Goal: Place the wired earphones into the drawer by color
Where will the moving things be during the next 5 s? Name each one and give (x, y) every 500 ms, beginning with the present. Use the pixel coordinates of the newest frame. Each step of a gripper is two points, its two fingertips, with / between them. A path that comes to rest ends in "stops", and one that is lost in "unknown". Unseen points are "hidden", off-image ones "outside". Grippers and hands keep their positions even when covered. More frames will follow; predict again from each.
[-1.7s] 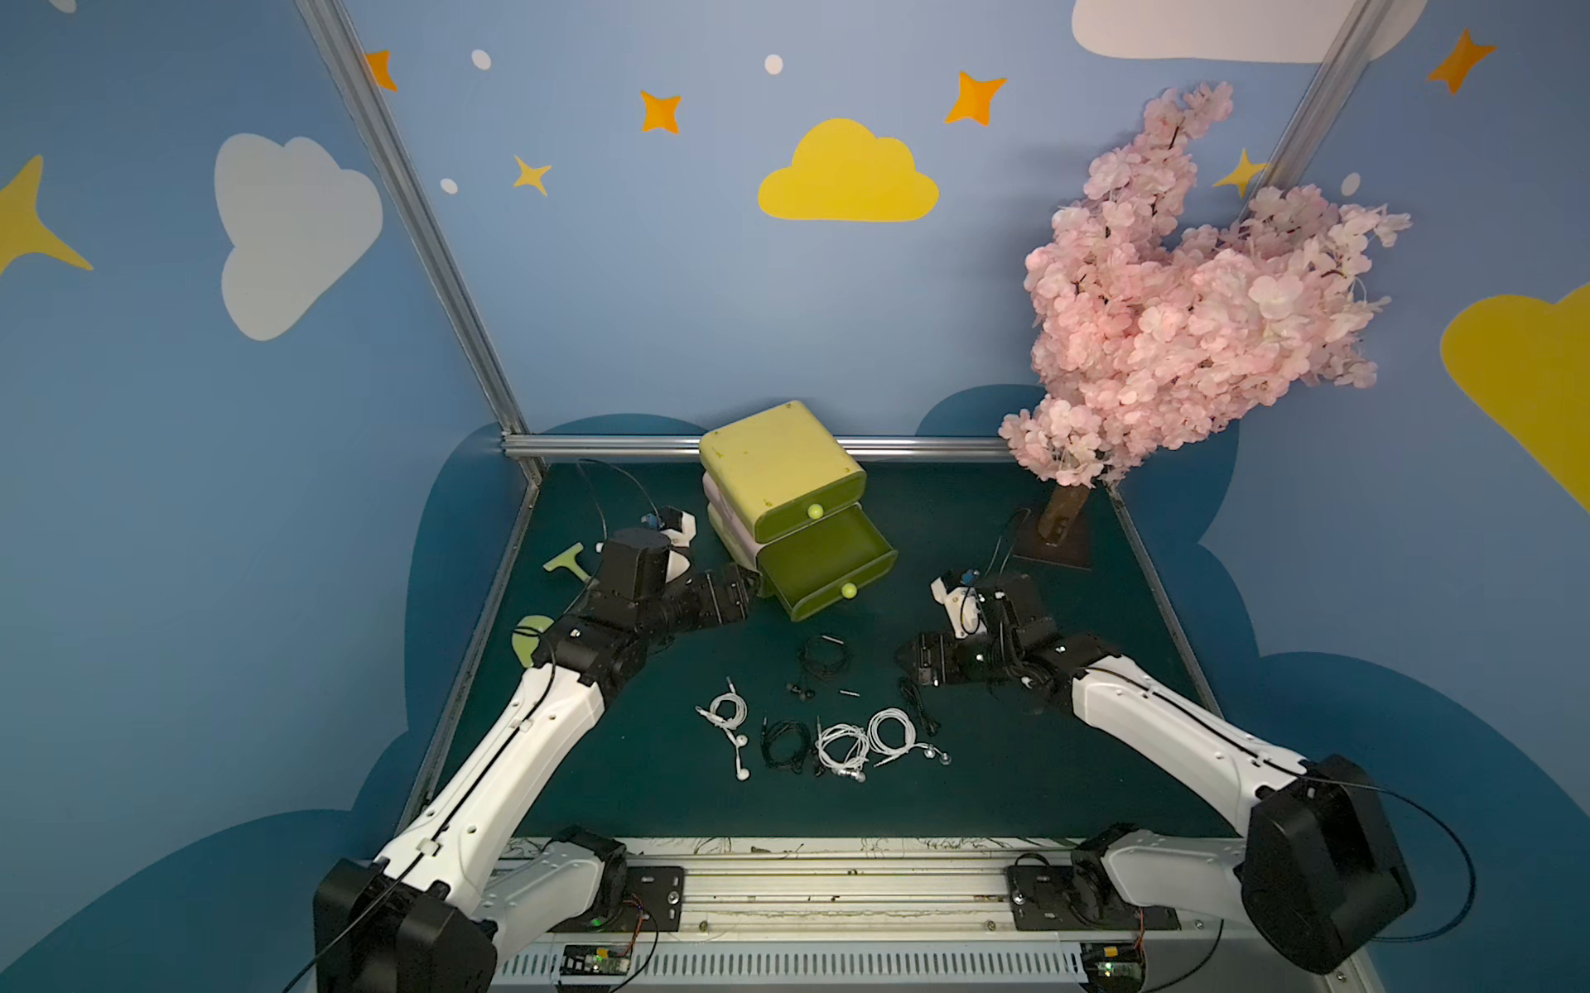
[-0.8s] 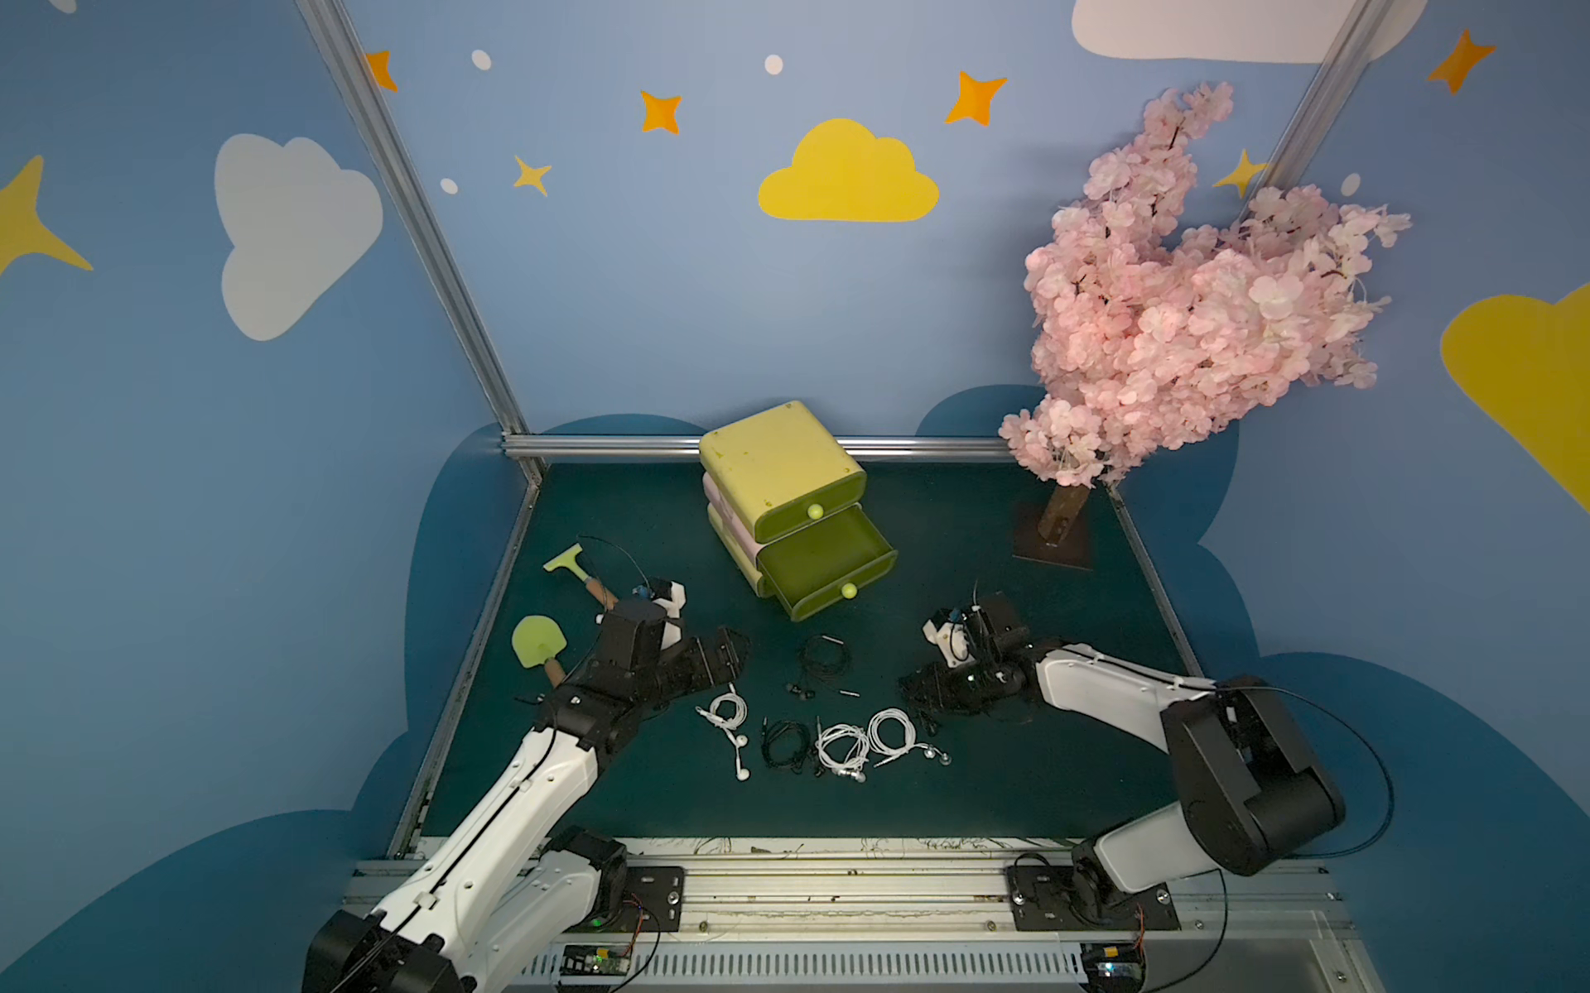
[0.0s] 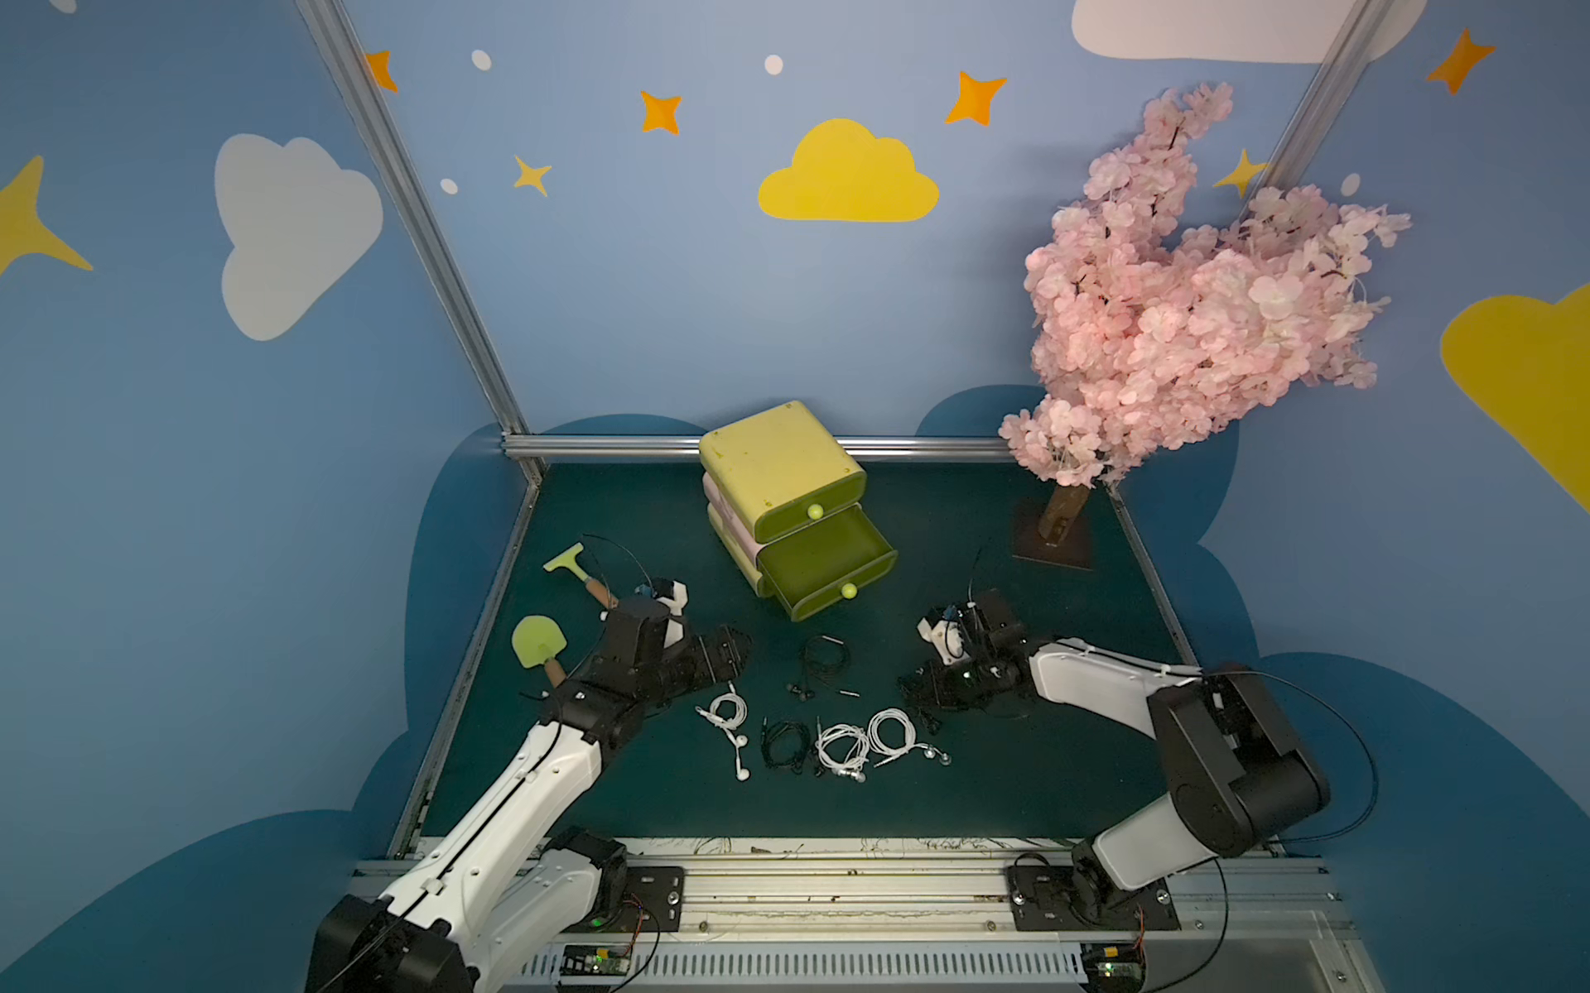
black wired earphones bundle: (922, 703) (917, 642) (890, 588) (845, 542) (831, 539) (828, 548) stops
left gripper: (743, 638)/(750, 663) (743, 638)/(750, 663) (743, 638)/(750, 663) (743, 638)/(750, 663) (750, 643)/(755, 667) (768, 647)/(773, 671) (794, 653)/(798, 680) (809, 655)/(809, 684) (817, 656)/(815, 685) (817, 661)/(815, 680) (809, 667)/(809, 674)
right gripper: (909, 688)/(912, 698) (909, 635)/(910, 643) (885, 583)/(885, 591) (838, 532)/(838, 540) (826, 526)/(826, 534) (827, 523)/(827, 543) (855, 534)/(856, 561) (885, 549)/(889, 576) (909, 561)/(914, 588) stops

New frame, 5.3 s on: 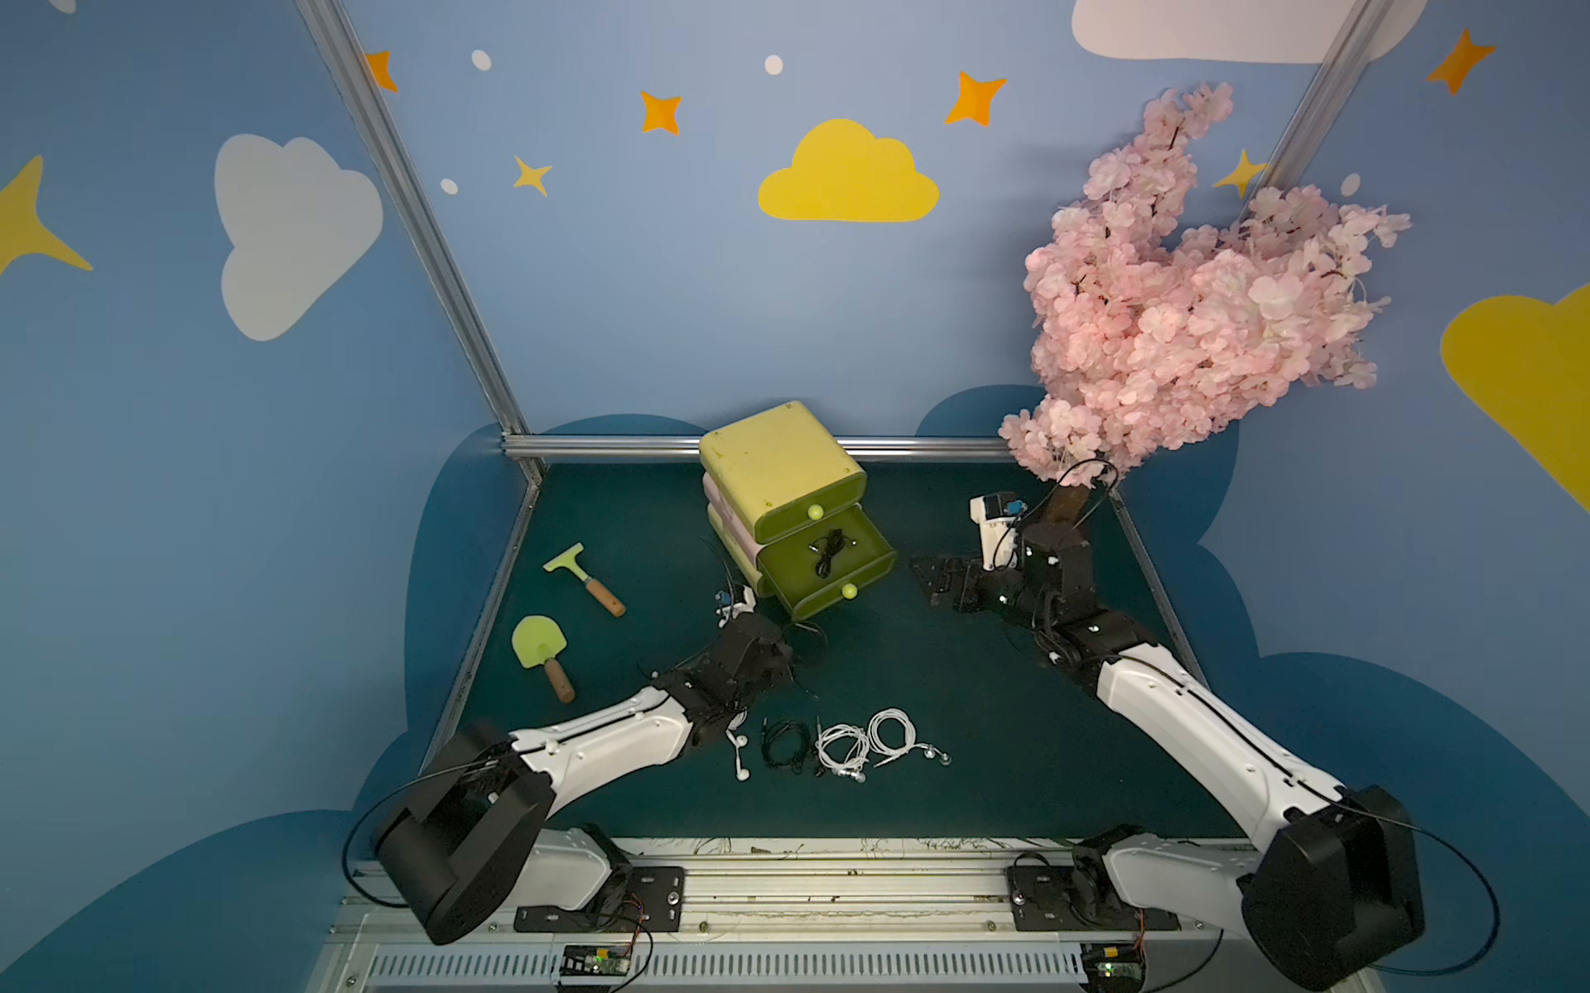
coiled black wired earphones: (795, 650) (763, 645) (768, 593) (794, 549) (822, 542) (818, 556) (809, 565) stops
left gripper: (790, 660)/(792, 668) (753, 660)/(755, 668) (758, 613)/(760, 621) (787, 569)/(789, 577) (824, 554)/(826, 564) (831, 556)/(829, 578) (807, 566)/(808, 594) (761, 608)/(766, 638) (730, 640)/(738, 670) (716, 651)/(725, 681) (711, 655)/(720, 685)
right gripper: (912, 564)/(917, 591) (909, 571)/(914, 598) (904, 581)/(909, 606) (908, 586)/(912, 612) (910, 593)/(913, 620) (899, 616)/(908, 641) (864, 664)/(877, 687) (807, 727)/(825, 748) (778, 754)/(798, 774) stops

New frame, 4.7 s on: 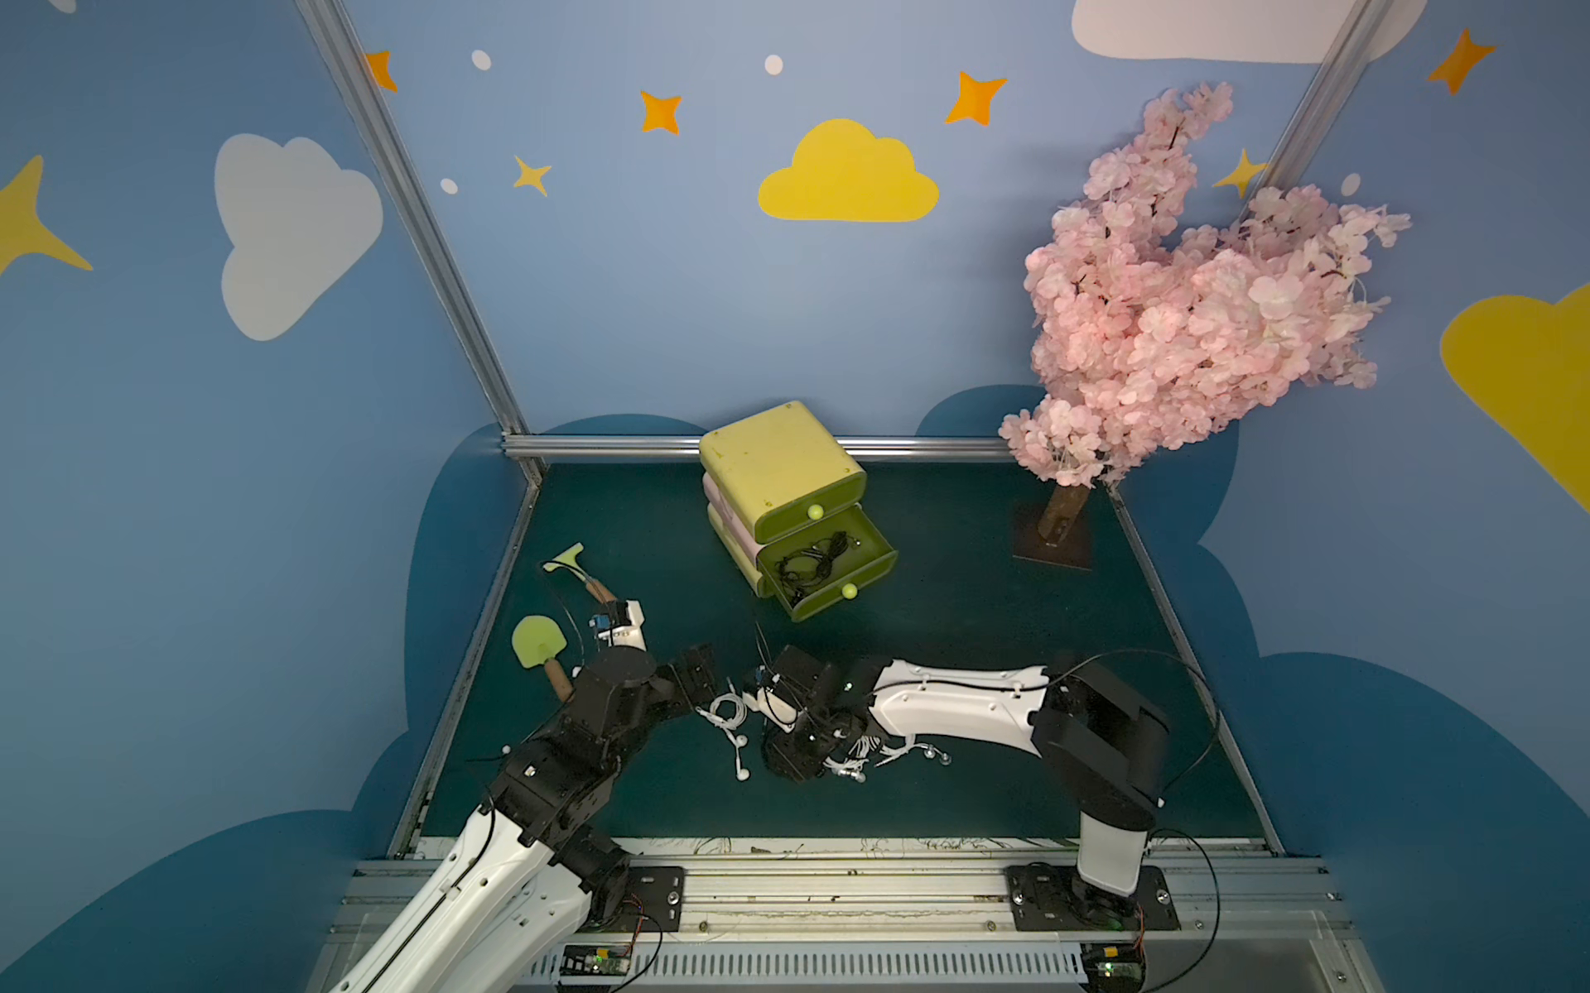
coiled black wired earphones: (788, 745) (791, 748) (792, 744) (792, 705) (799, 648) (826, 582) (838, 541) (829, 542) (825, 555) stops
left gripper: (711, 655)/(720, 685) (711, 655)/(720, 685) (711, 655)/(720, 685) (708, 656)/(718, 686) (707, 658)/(717, 688) (717, 661)/(726, 690) (724, 663)/(734, 693) (725, 660)/(735, 690) (735, 604)/(743, 634) (750, 519)/(755, 549) (752, 501)/(757, 531)
right gripper: (773, 752)/(795, 772) (777, 755)/(790, 767) (780, 747)/(788, 755) (781, 703)/(788, 711) (789, 642)/(794, 649) (816, 570)/(820, 578) (829, 528)/(831, 535) (822, 525)/(826, 538) (833, 538)/(838, 563) (852, 566)/(857, 591) (848, 579)/(854, 604)

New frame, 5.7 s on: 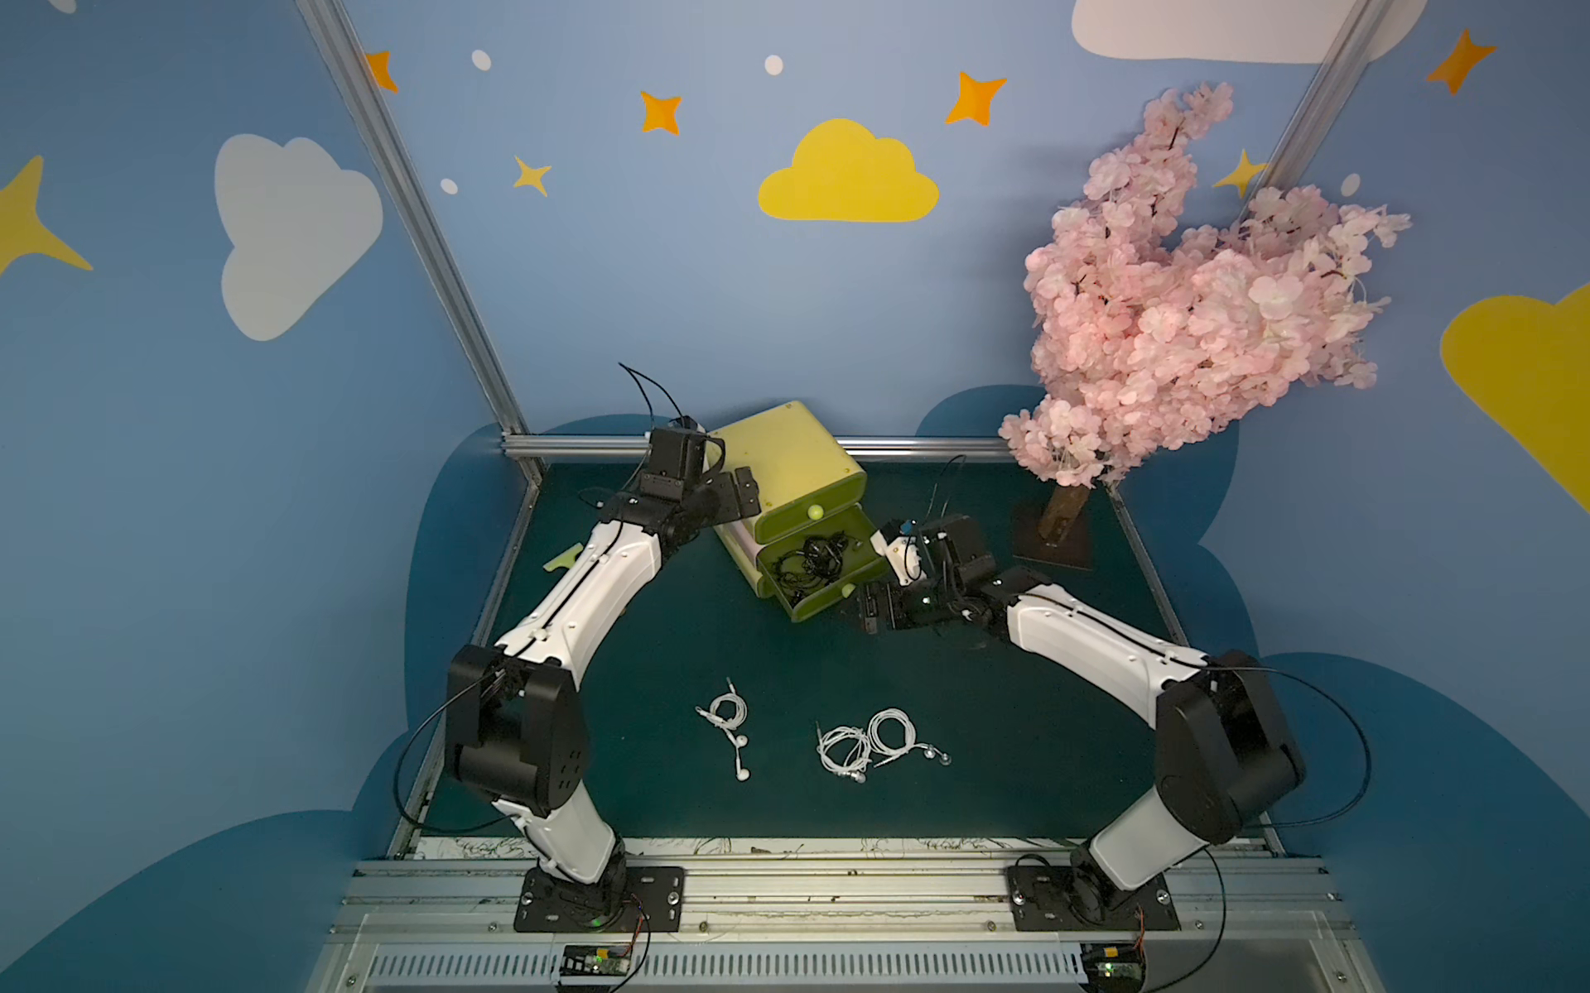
green drawer with round knob: (825, 559) (823, 559) (816, 551) (804, 535) (798, 526) stops
left gripper: (755, 477)/(760, 506) (757, 481)/(762, 510) (758, 482)/(763, 511) (758, 482)/(763, 511) (758, 482)/(763, 511) (758, 482)/(763, 511) (750, 484)/(755, 514) (741, 529)/(746, 557) (735, 566)/(740, 593) (752, 561)/(754, 590) (763, 559)/(763, 588)
right gripper: (842, 598)/(850, 623) (833, 579)/(839, 600) (826, 568)/(831, 586) (812, 549)/(817, 567) (807, 541)/(812, 559) (802, 536)/(807, 551) (805, 554)/(810, 571) (825, 566)/(830, 588) (837, 578)/(842, 603) (831, 569)/(836, 592) (824, 560)/(827, 583)

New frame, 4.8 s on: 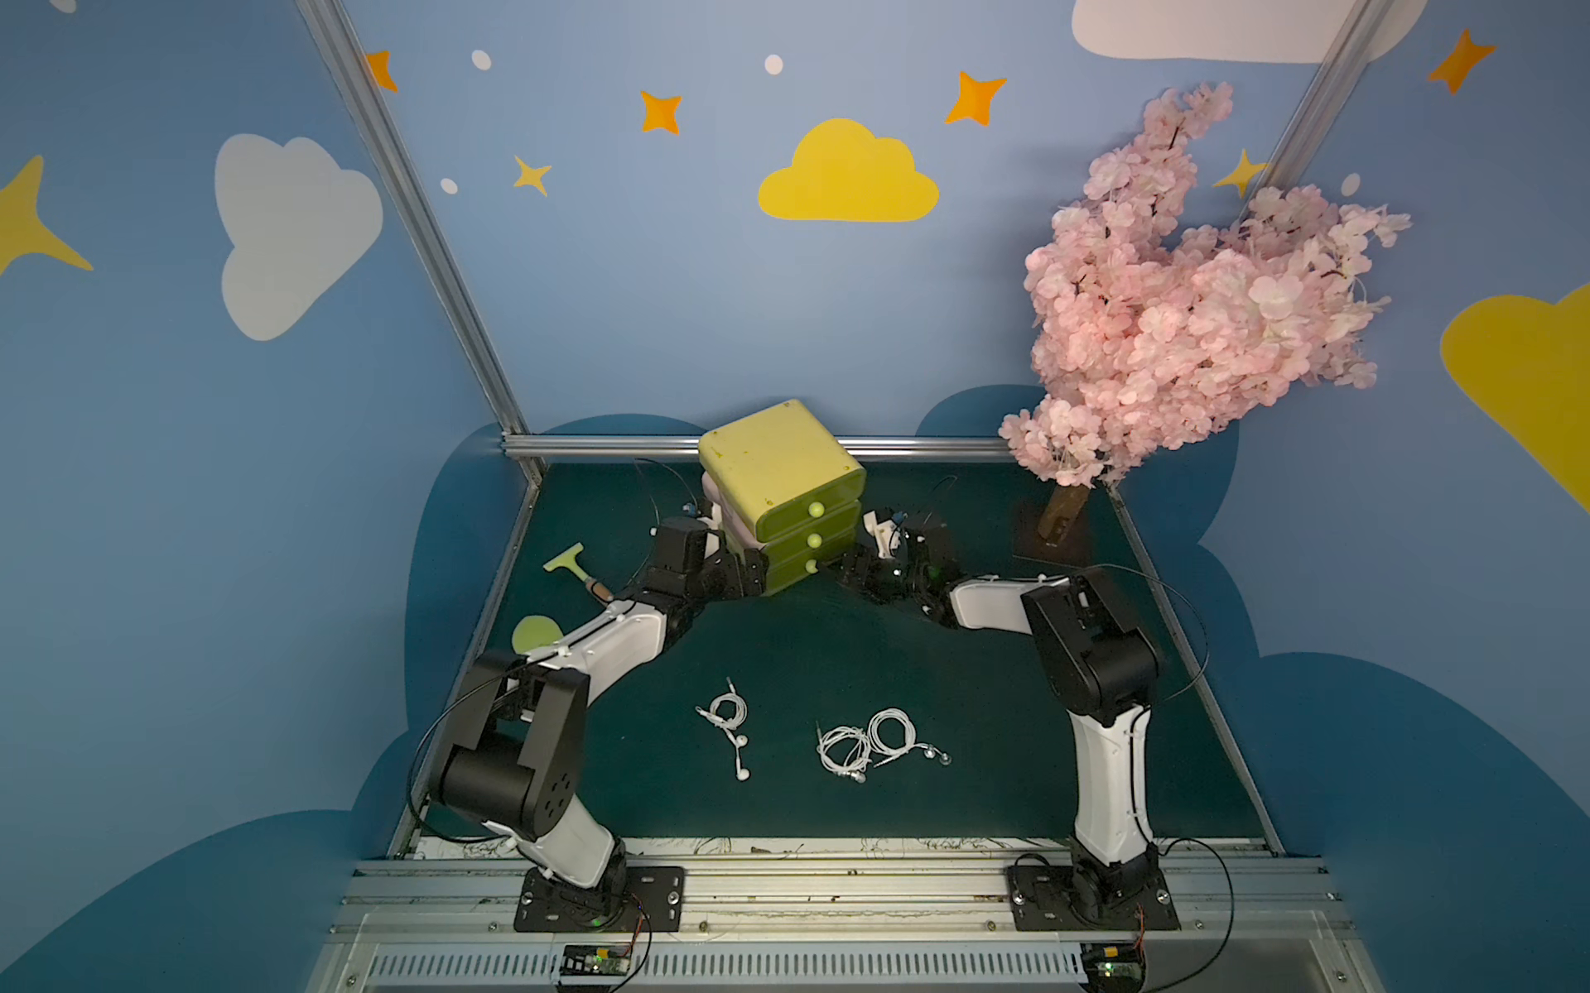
green drawer with round knob: (792, 544) (792, 544) (792, 544) (792, 544) (792, 544) (794, 548) (805, 561) (816, 576) (824, 585) stops
left gripper: (763, 559)/(763, 588) (764, 559)/(764, 588) (764, 559)/(764, 588) (763, 559)/(763, 588) (763, 559)/(763, 588) (763, 559)/(763, 588) (763, 559)/(763, 588) (763, 559)/(763, 588) (763, 559)/(763, 588) (739, 591)/(745, 622) (717, 638)/(727, 670)
right gripper: (827, 564)/(832, 586) (820, 556)/(820, 578) (815, 553)/(811, 573) (814, 557)/(810, 571) (811, 560)/(808, 568) (814, 565)/(811, 572) (828, 583)/(825, 590) (842, 602)/(840, 609) (851, 610)/(847, 619) (863, 614)/(858, 629) (877, 619)/(873, 640)

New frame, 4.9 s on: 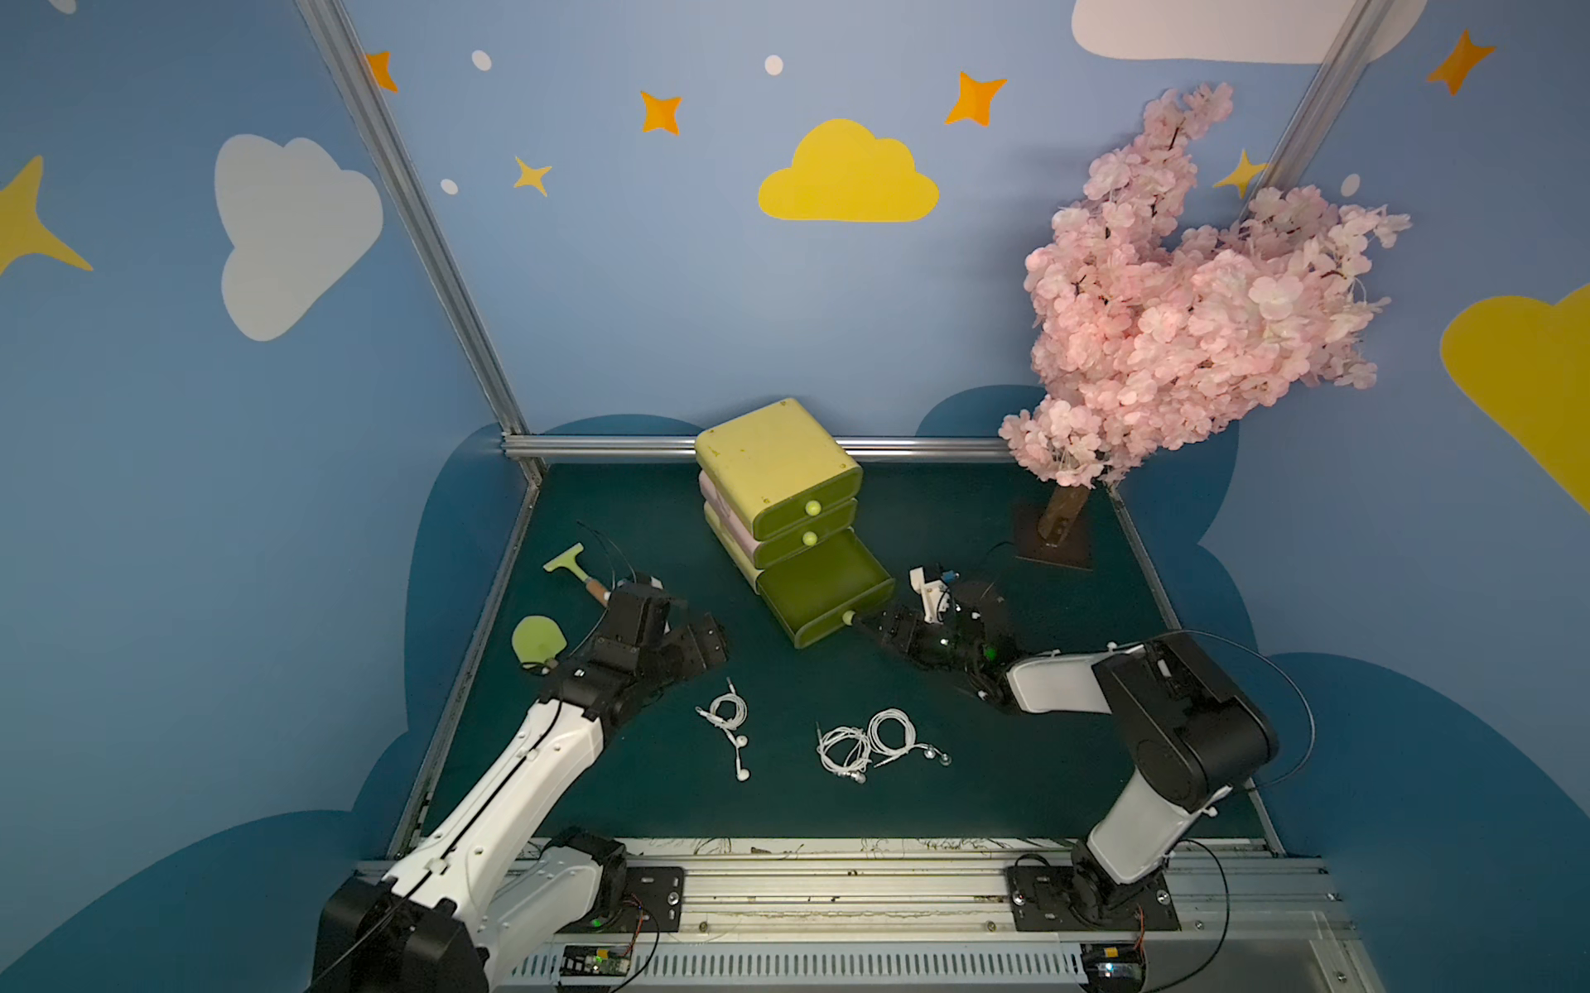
coiled white wired earphones: (728, 722) (728, 722) (728, 722) (729, 722) (732, 720) (735, 699) (740, 648) (776, 598) (796, 575) (804, 572) (809, 575)
left gripper: (715, 623)/(728, 655) (723, 700)/(725, 730) (725, 698)/(728, 725) (723, 700)/(726, 719) (720, 704)/(722, 714) (723, 680)/(725, 687) (735, 623)/(738, 631) (774, 572)/(777, 579) (796, 547)/(799, 555) (805, 545)/(807, 554) (811, 548)/(811, 562)
right gripper: (874, 618)/(870, 638) (887, 623)/(885, 648) (887, 631)/(887, 655) (888, 631)/(888, 655) (889, 631)/(889, 655) (891, 630)/(892, 655) (894, 628)/(897, 653) (901, 630)/(906, 655) (908, 633)/(913, 658) stops

